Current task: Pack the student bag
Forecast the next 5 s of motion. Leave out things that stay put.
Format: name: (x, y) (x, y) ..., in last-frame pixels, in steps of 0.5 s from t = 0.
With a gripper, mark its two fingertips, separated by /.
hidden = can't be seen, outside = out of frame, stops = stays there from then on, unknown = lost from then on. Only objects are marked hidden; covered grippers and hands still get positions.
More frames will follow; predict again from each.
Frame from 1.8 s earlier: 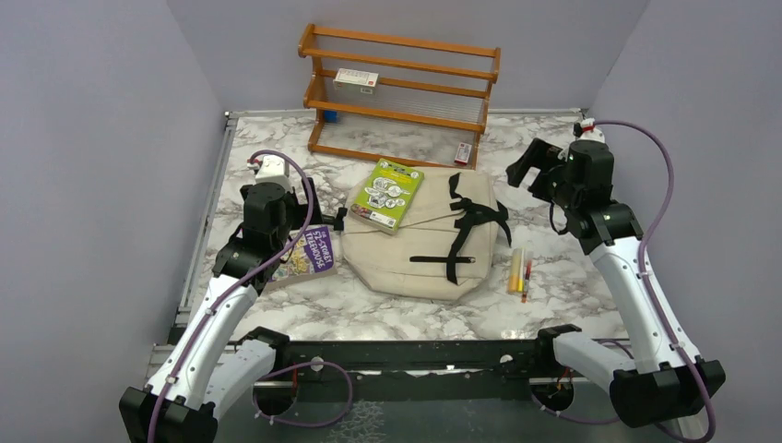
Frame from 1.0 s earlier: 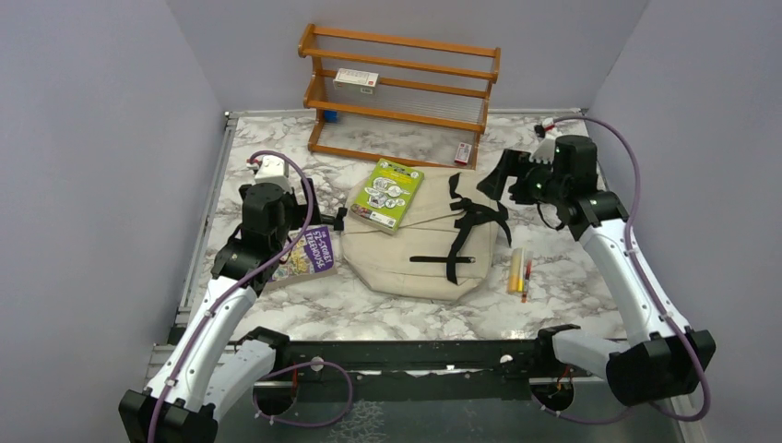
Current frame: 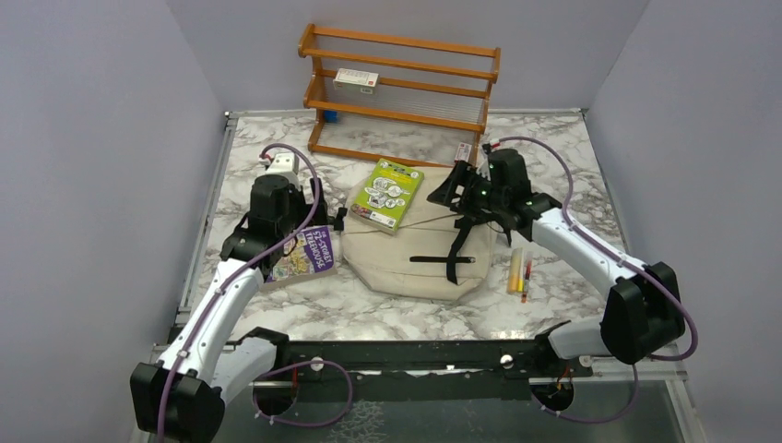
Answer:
green book: (387, 196) (387, 196) (387, 196) (387, 196) (431, 172) (474, 148) (519, 148) (551, 161) (554, 182) (556, 197) (556, 197)
robot's left gripper: (290, 205)/(326, 203) (323, 182)/(355, 179) (345, 178)/(371, 176) (358, 190)/(375, 189) (355, 184)/(379, 183) (329, 150)/(361, 151) (324, 155)/(357, 155) (321, 155)/(353, 155) (323, 156)/(354, 156) (322, 158)/(353, 158) (330, 180)/(360, 175)
robot's right gripper: (430, 197)/(450, 207) (403, 196)/(423, 209) (394, 194)/(413, 208) (387, 194)/(401, 207) (391, 195)/(396, 198) (454, 157)/(461, 160) (535, 155)/(541, 159) (551, 164)/(554, 170) (558, 188)/(562, 200) (570, 184)/(582, 205) (450, 175)/(472, 181)

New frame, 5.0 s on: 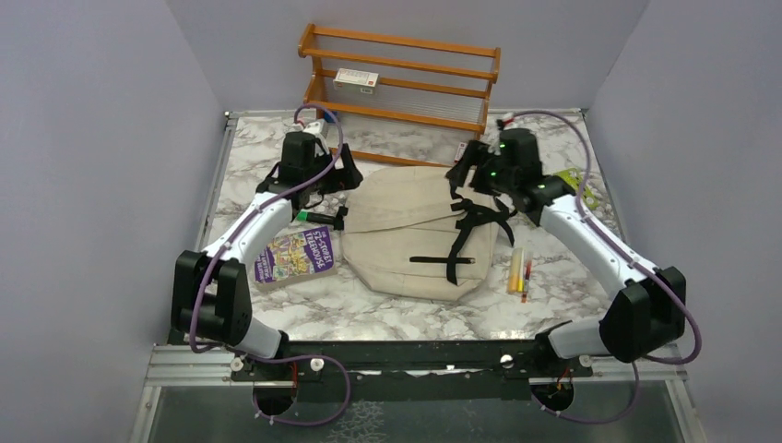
beige backpack: (422, 231) (422, 231) (422, 231) (424, 230) (430, 228) (415, 206) (382, 197) (369, 208) (371, 215) stops
robot's left gripper: (330, 181)/(360, 176) (281, 192)/(311, 180) (275, 195)/(302, 181) (279, 193)/(305, 180) (282, 187)/(309, 177) (291, 180)/(316, 172) (294, 179)/(318, 172) (298, 183)/(321, 176) (300, 179)/(316, 163) (317, 167)/(336, 142) (325, 180)/(338, 166)
robot's right gripper: (447, 176)/(470, 182) (345, 258)/(367, 243) (343, 259)/(363, 241) (347, 253)/(356, 244) (363, 234)/(363, 234) (393, 162)/(393, 162) (370, 131)/(370, 131) (412, 176)/(412, 176) (406, 190)/(406, 190) (399, 194)/(399, 194) (396, 196)/(396, 196)

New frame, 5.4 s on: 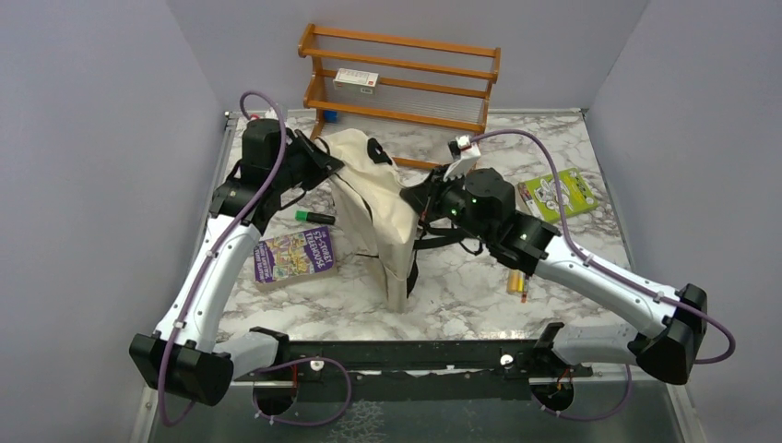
beige backpack: (375, 214) (365, 164) (393, 195) (403, 215) (406, 227) (408, 234) (408, 234) (408, 234) (409, 234) stops
robot's left gripper: (340, 161)/(340, 161) (365, 109)/(365, 109) (419, 157)/(419, 157) (443, 220)/(447, 221) (425, 218)/(441, 223) (342, 214)/(362, 213) (340, 233)/(360, 232) (344, 237)/(363, 236) (347, 247)/(366, 245) (353, 253)/(369, 250) (351, 254)/(367, 249)
robot's right gripper: (403, 191)/(403, 191) (436, 193)/(447, 192) (461, 203)/(479, 204) (497, 215)/(514, 218) (490, 223)/(510, 225) (415, 249)/(433, 247) (394, 270)/(406, 270) (392, 271)/(398, 271) (391, 266)/(391, 266) (392, 276)/(392, 276) (418, 273)/(418, 273)

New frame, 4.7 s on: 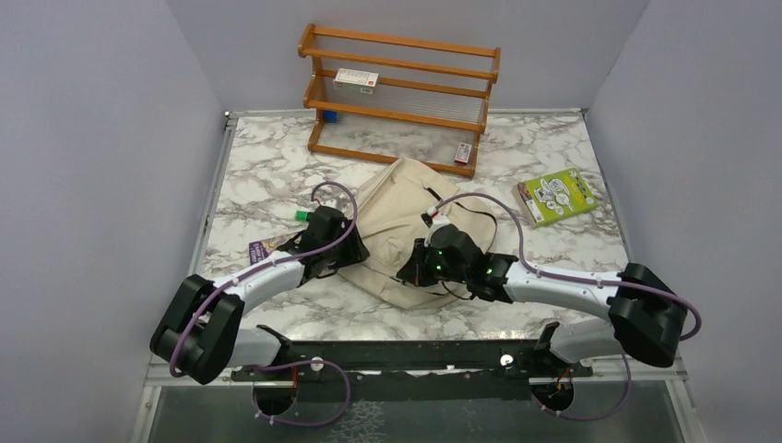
robot's left gripper: (351, 256)/(367, 252) (352, 253)/(368, 248) (352, 251)/(369, 246) (371, 229)/(391, 235) (405, 255)/(419, 272) (428, 269)/(436, 291) (430, 279)/(430, 279) (423, 285)/(423, 285) (418, 288)/(418, 288) (417, 271)/(426, 291) (447, 241)/(463, 260)
robot's right gripper: (399, 274)/(399, 274) (436, 273)/(436, 273) (460, 269)/(460, 269) (440, 261)/(440, 261) (440, 258)/(440, 258) (441, 259)/(441, 259) (451, 262)/(451, 262) (476, 250)/(476, 250) (500, 218)/(500, 218) (479, 213)/(479, 213) (473, 219)/(473, 219)

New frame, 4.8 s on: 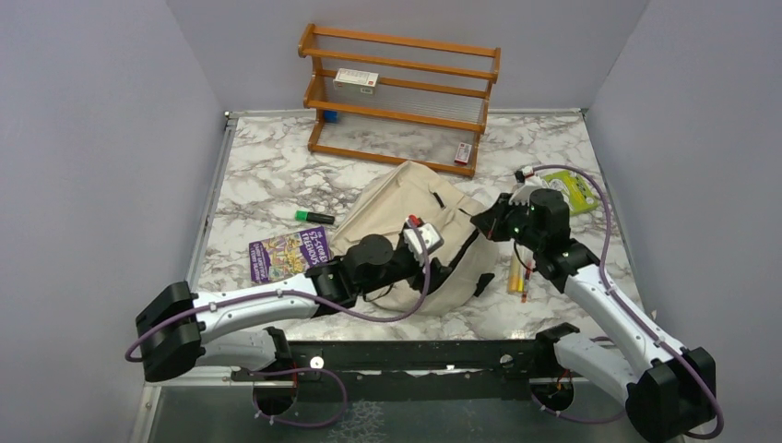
robot's left gripper: (437, 247)/(451, 268) (440, 242)/(457, 260) (440, 243)/(458, 260) (444, 250)/(461, 267) (451, 256)/(451, 256) (448, 261)/(448, 261) (443, 258)/(443, 258) (443, 238)/(443, 238) (438, 216)/(438, 216) stops
robot's right gripper: (473, 218)/(473, 218) (473, 221)/(473, 221) (471, 224)/(471, 224) (471, 226)/(471, 226) (482, 224)/(482, 224) (492, 209)/(492, 209) (485, 193)/(485, 193) (483, 188)/(483, 188) (480, 190)/(480, 190) stops

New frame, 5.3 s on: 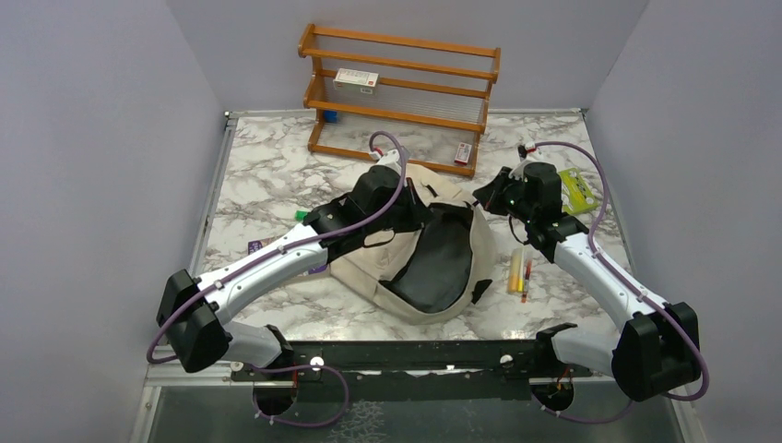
robot's left gripper: (433, 215)/(433, 215) (424, 231)/(424, 231) (425, 229)/(425, 229) (430, 241)/(430, 241) (433, 250)/(433, 250) (446, 273)/(446, 273) (448, 267)/(448, 267) (444, 264)/(453, 271) (445, 216)/(462, 224) (447, 228)/(458, 242) (455, 219)/(461, 237)
robot's right gripper: (477, 192)/(477, 192) (472, 187)/(472, 187) (465, 170)/(465, 170) (468, 171)/(475, 172) (478, 196)/(489, 199) (466, 228)/(477, 236) (462, 231)/(471, 242) (469, 256)/(470, 256) (472, 275)/(473, 276) stops

